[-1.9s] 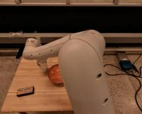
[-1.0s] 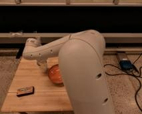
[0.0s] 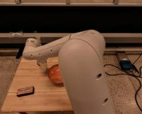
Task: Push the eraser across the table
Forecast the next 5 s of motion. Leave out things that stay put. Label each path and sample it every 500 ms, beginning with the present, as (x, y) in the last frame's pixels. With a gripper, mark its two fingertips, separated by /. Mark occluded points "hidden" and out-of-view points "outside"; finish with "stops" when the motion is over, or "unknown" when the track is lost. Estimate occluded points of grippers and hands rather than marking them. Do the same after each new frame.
robot's right gripper: (44, 68)/(50, 54) (45, 68)/(51, 54) (42, 73)/(48, 58) (35, 84)/(40, 66) (29, 91)/(32, 74) (24, 95)/(26, 78) (20, 96)/(21, 79) (20, 96)/(21, 80) (22, 96)/(23, 81) (21, 93)/(21, 88) (16, 91)/(16, 90)

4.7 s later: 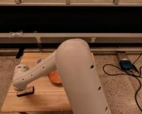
black eraser with orange label: (26, 91) (26, 91) (26, 91) (26, 91) (26, 91) (29, 90) (31, 90) (32, 89) (33, 88) (35, 88) (38, 88)
robot's right gripper: (19, 91)/(19, 90) (14, 92)/(14, 91) (9, 95)/(9, 94) (10, 96)/(9, 95) (12, 96)/(12, 95) (17, 94)/(17, 94) (19, 94)/(19, 93) (20, 92)/(20, 91) (22, 90)/(22, 89) (24, 88)/(24, 87) (26, 87)/(26, 86)

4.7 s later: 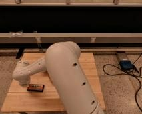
black eraser with orange label: (36, 88) (39, 88) (41, 89) (44, 89) (47, 89) (49, 90) (52, 90) (56, 92) (59, 93) (62, 94) (65, 95)
robot's right gripper: (25, 88)/(25, 87) (27, 86)/(27, 85) (30, 86)/(30, 85) (34, 87)/(34, 86) (37, 87)/(37, 86) (40, 86)/(40, 85) (42, 87)/(42, 86) (46, 88)/(46, 87) (49, 91)/(49, 90) (50, 93)/(50, 92) (54, 94)/(54, 93)

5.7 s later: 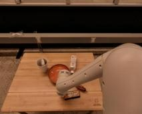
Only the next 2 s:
black eraser with orange label: (72, 95) (75, 95) (78, 96) (81, 96) (82, 96)
robot's right gripper: (60, 95)/(60, 94) (63, 94)/(63, 93) (66, 95)/(67, 94) (69, 95)/(69, 94) (72, 94)/(73, 93)

